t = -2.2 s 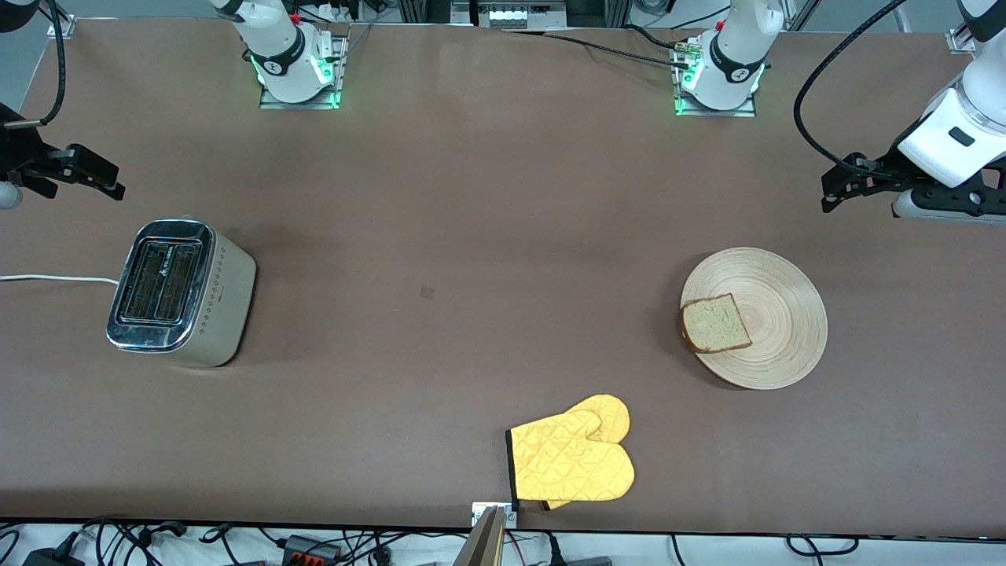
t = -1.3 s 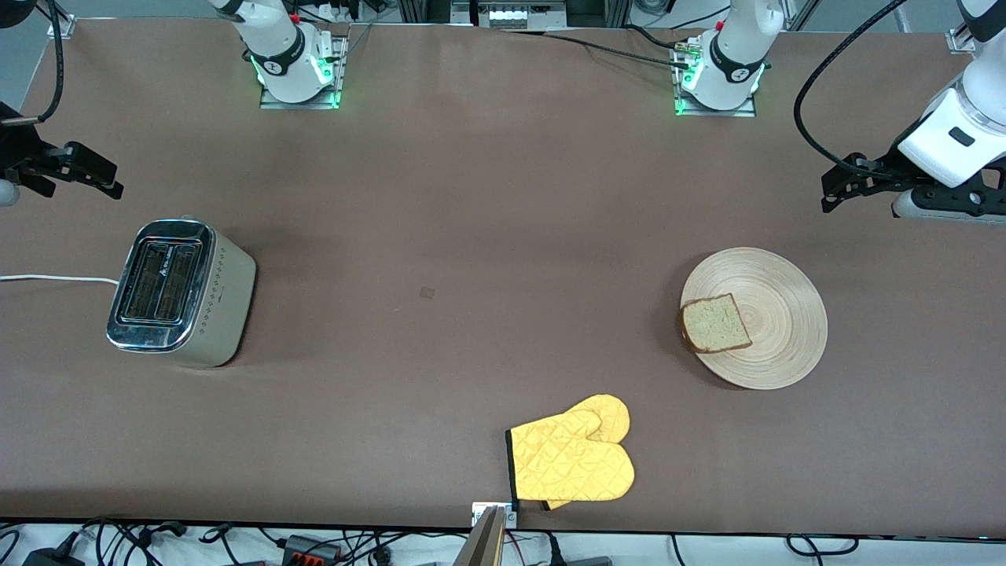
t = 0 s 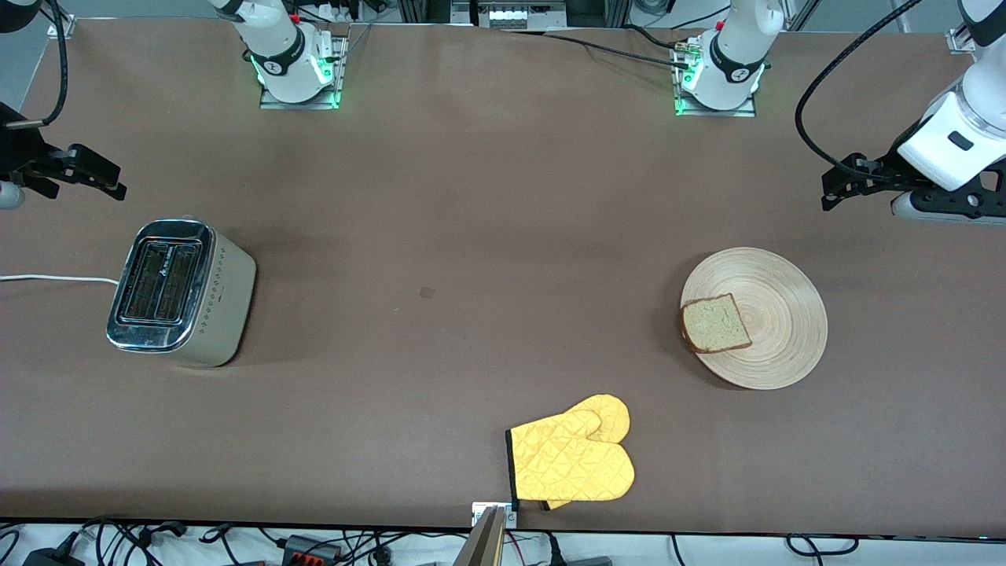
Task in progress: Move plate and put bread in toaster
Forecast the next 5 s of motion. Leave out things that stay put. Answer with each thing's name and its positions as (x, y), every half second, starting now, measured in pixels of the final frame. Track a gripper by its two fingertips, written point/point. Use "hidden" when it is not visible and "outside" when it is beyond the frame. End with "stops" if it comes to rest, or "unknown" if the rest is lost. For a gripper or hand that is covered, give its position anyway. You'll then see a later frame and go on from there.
slice of bread: (715, 324) (715, 324) (715, 324) (715, 324) (715, 324) (715, 324) (715, 324) (715, 324) (710, 311) (707, 298) (695, 284)
robot's left gripper: (826, 205)/(889, 210) (822, 219)/(882, 222) (862, 243)/(918, 243) (892, 262)/(924, 267) (904, 287)/(910, 295) (859, 292)/(859, 299) (824, 303)/(825, 313) (813, 306)/(813, 313) (807, 310)/(807, 312) (810, 312)/(810, 314) (807, 301)/(806, 302)
robot's right gripper: (61, 193)/(123, 194) (66, 202)/(127, 203) (66, 211)/(127, 212) (69, 213)/(129, 215) (69, 214)/(129, 216) (68, 214)/(128, 216) (67, 214)/(127, 215) (70, 214)/(131, 215) (140, 226)/(199, 220) (208, 240)/(263, 229) (205, 243)/(260, 232)

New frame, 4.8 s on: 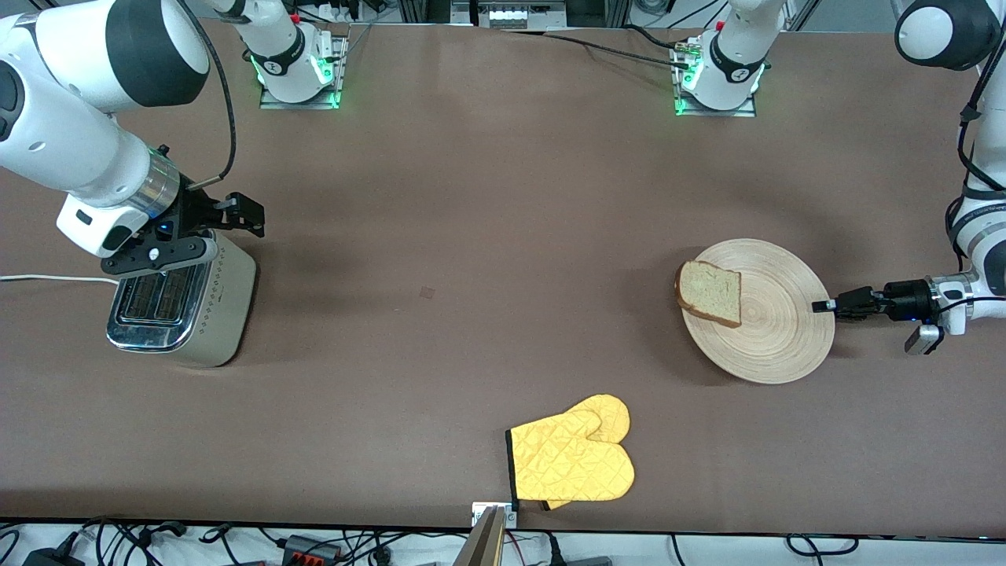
round wooden plate: (759, 311) (705, 293) (631, 307) (582, 318) (553, 318) (537, 316) stops
slice of bread: (709, 292) (662, 264) (589, 283) (538, 297) (508, 301) (492, 301) stops
robot's left gripper: (812, 308)/(812, 309) (762, 302)/(762, 303) (690, 316)/(690, 318) (631, 319)/(632, 320) (605, 313)/(607, 314) (587, 310)/(589, 311) (586, 308)/(595, 314) (613, 314)/(629, 328) (666, 310)/(686, 336) (714, 308)/(742, 341) (767, 301)/(807, 338)
robot's right gripper: (204, 242)/(260, 232) (205, 242)/(261, 233) (205, 242)/(261, 233) (205, 242)/(260, 233) (231, 237)/(285, 232) (296, 252)/(344, 247) (305, 255)/(352, 250) (338, 265)/(381, 262) (411, 279)/(450, 278) (438, 291)/(473, 291) (450, 293)/(471, 293)

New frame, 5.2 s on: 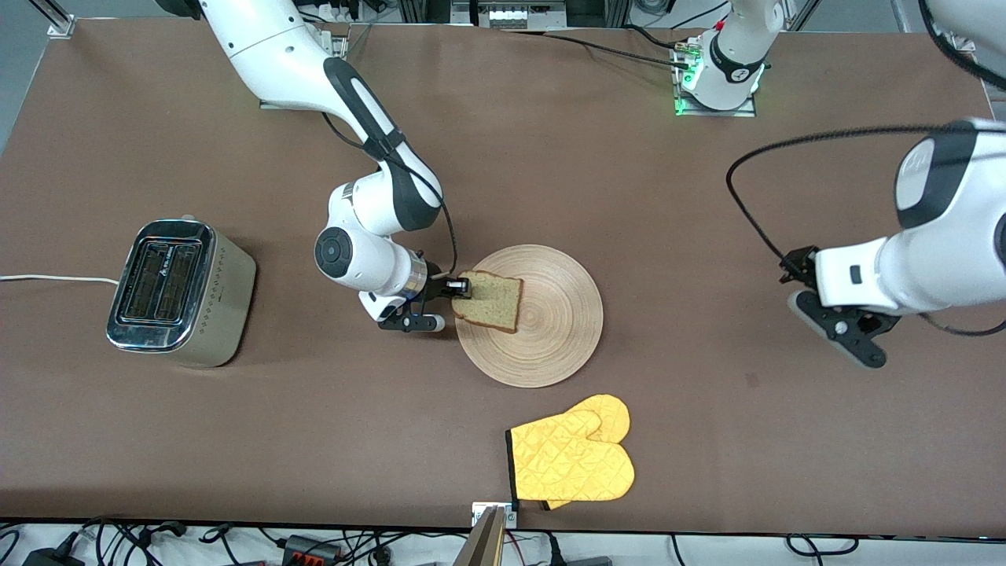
slice of bread: (487, 300) (474, 302) (461, 304) (373, 295) (267, 281) (189, 266) (144, 261) (153, 274) (158, 276) stops
robot's left gripper: (786, 278)/(832, 316) (824, 249)/(890, 267) (845, 223)/(909, 222) (831, 211)/(893, 211) (830, 201)/(894, 205) (841, 202)/(905, 205) stops
robot's right gripper: (453, 294)/(469, 294) (461, 295)/(465, 295) (453, 296)/(456, 295) (353, 286)/(357, 286) (232, 265)/(238, 264) (125, 245)/(131, 245) (114, 253)/(121, 253) (122, 265)/(129, 265) (129, 268)/(135, 269) (138, 270)/(167, 273) (93, 272)/(160, 281)

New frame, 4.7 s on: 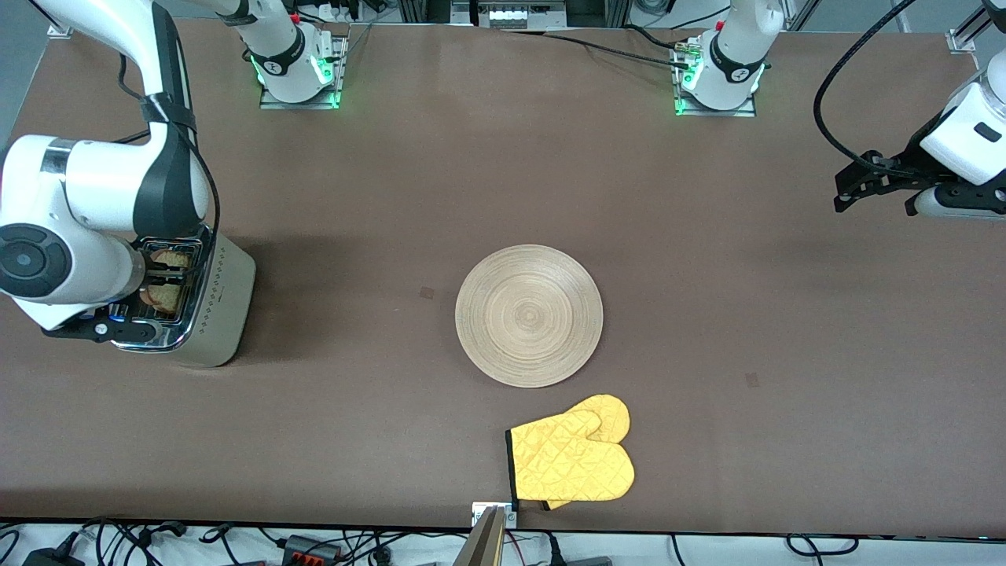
robot's right gripper: (128, 269)/(176, 275) (94, 273)/(160, 281) (112, 271)/(173, 278) (92, 270)/(148, 279) (56, 261)/(115, 267) (64, 232)/(124, 238) (66, 216)/(126, 221) (60, 202)/(121, 207) stops

